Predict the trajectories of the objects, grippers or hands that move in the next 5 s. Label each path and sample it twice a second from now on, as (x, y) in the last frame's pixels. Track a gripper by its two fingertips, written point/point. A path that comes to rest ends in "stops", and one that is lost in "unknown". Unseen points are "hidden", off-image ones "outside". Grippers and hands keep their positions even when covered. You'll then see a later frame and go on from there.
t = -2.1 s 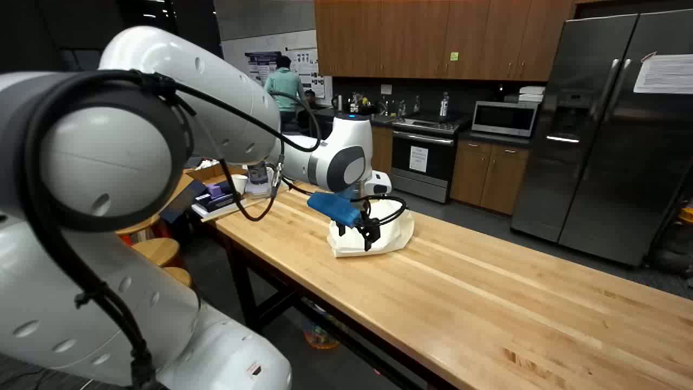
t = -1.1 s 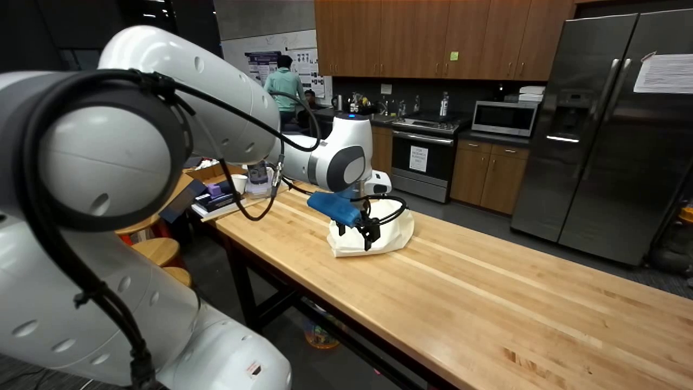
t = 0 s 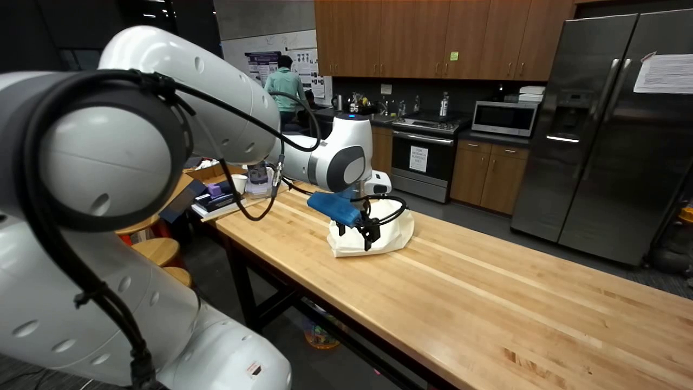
gripper: (368, 250)/(344, 237) (367, 251)/(344, 237) (332, 247)/(308, 239) (320, 230)/(296, 230) (325, 230)/(300, 231) (304, 208)/(280, 215) (296, 189)/(275, 198) (295, 191)/(273, 200) (302, 186)/(280, 192) (324, 175)/(303, 179) (343, 180)/(322, 182)

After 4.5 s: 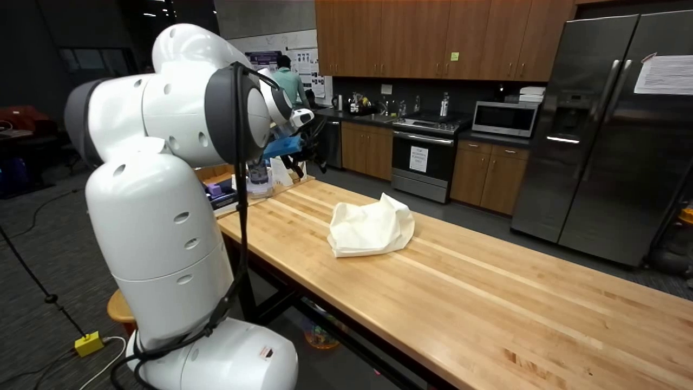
gripper: (325, 174)/(304, 178) (343, 181)/(323, 182) (349, 193)/(329, 193) (354, 203)/(334, 202) (364, 205)/(345, 203) (361, 213)/(342, 210) (360, 209)/(342, 205) (367, 211)/(352, 205) (369, 226)/(357, 219) (365, 230)/(355, 222) (365, 224)/(354, 216)

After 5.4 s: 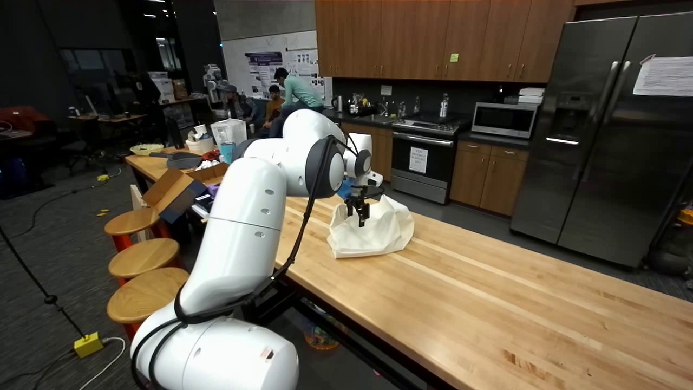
cream cloth bag: (371, 229) (371, 230) (374, 231) (376, 232) (370, 233) (362, 233) (353, 233) (346, 229) (348, 229) (366, 233) (386, 235)
gripper: (362, 227)/(351, 217) (360, 238)/(350, 227) (358, 234)/(353, 228) (361, 229)/(360, 229) (353, 229)/(352, 229) (337, 230)/(337, 230) (333, 228)/(332, 228) (325, 218)/(325, 218) (333, 218)/(332, 218) (353, 231)/(353, 231) (370, 233)/(369, 233)

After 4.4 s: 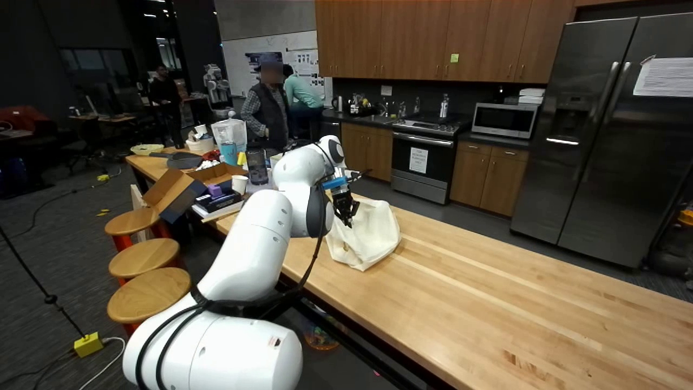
cream cloth bag: (362, 233) (382, 234) (402, 236) (412, 236) (382, 231) (353, 226) (347, 225) (359, 230) (372, 232) stops
gripper: (350, 229)/(349, 229) (365, 233)/(365, 233) (393, 229)/(393, 229) (402, 233)/(402, 232) (373, 220)/(373, 220) (332, 211)/(331, 210) (327, 210)/(327, 210) (351, 219)/(350, 218) (360, 223)/(360, 223) (357, 223)/(354, 222) (364, 211)/(352, 206)

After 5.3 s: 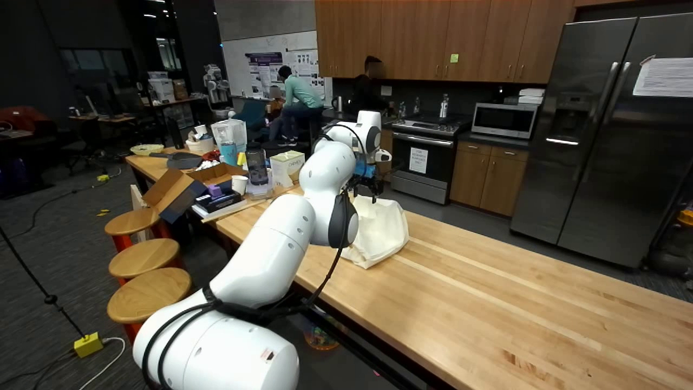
gripper: (373, 202)/(356, 197) (383, 200)/(363, 198) (384, 205)/(363, 205) (382, 208)/(362, 210) (382, 202)/(363, 207) (381, 203)/(363, 209) (377, 206)/(359, 210) (375, 202)/(359, 208) (370, 195)/(361, 205) (379, 196)/(372, 207) (379, 210)/(372, 220)

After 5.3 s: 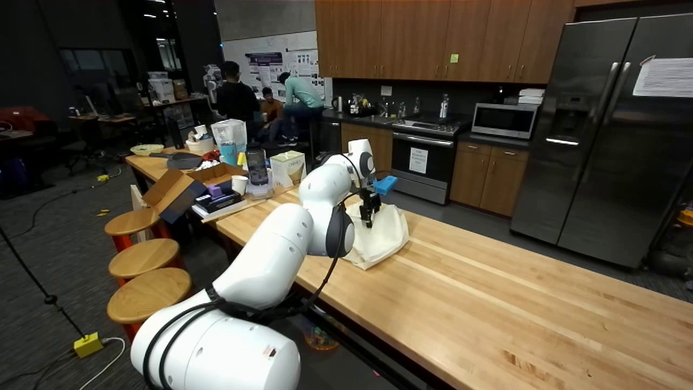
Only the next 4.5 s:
cream cloth bag: (372, 235) (368, 236) (356, 241) (352, 238) (359, 240) (379, 246) (393, 251) (388, 249) (371, 241) (354, 233)
gripper: (378, 217)/(371, 226) (369, 220)/(366, 224) (353, 224)/(353, 224) (349, 222)/(349, 222) (355, 221)/(355, 221) (388, 226)/(388, 227) (406, 234)/(405, 234) (401, 233)/(400, 234) (357, 222)/(357, 222) (341, 213)/(341, 213)

